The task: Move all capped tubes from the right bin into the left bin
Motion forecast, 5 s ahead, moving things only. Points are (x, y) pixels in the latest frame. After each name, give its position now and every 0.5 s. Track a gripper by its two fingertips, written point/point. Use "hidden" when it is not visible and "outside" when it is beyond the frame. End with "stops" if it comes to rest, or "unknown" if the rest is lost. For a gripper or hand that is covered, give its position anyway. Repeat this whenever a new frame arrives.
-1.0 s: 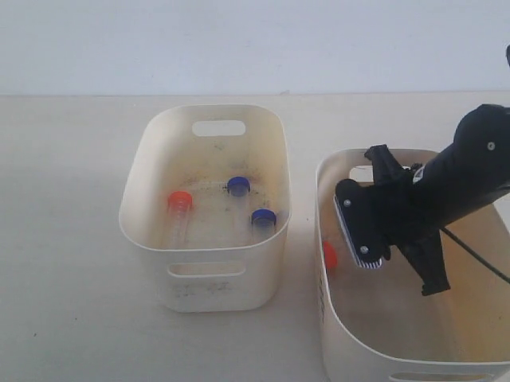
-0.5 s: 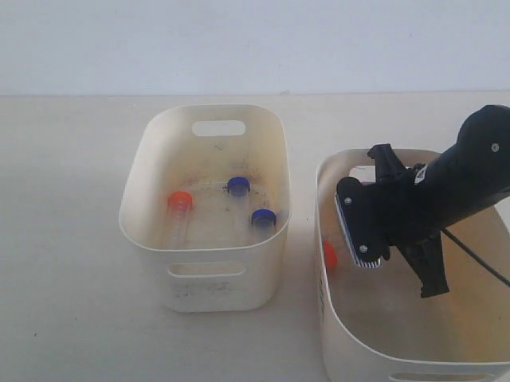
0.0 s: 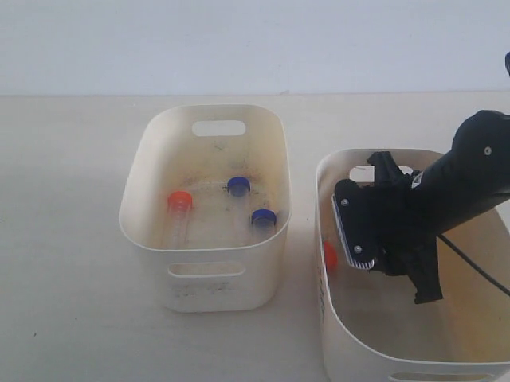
clear tube with orange cap: (364, 258) (364, 258) (365, 259) (366, 262) (367, 264) (371, 251) (376, 194) (338, 113) (218, 117) (206, 196) (207, 215)
robot's right gripper: (373, 263)/(360, 220) (374, 274)/(358, 222) (372, 268)/(357, 216) (371, 272)/(356, 222) (371, 276)/(362, 251) (372, 260)/(366, 233) (382, 218)/(384, 189) (309, 84)/(334, 68) (166, 106)/(198, 106) (167, 139)/(212, 139) (164, 144)/(221, 142)

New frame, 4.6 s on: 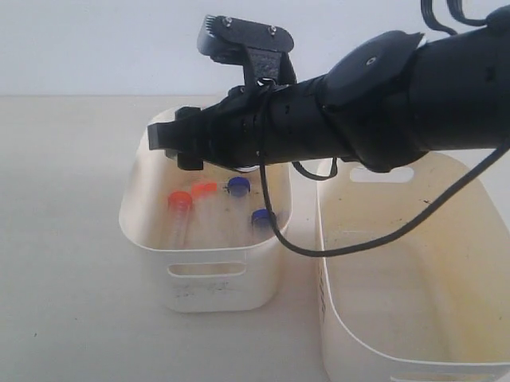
robot's right gripper: (163, 144)/(218, 144) (162, 128)/(220, 127) (166, 73)/(167, 72) (178, 120)/(179, 119) (180, 109)/(181, 109) outside outside outside outside stops

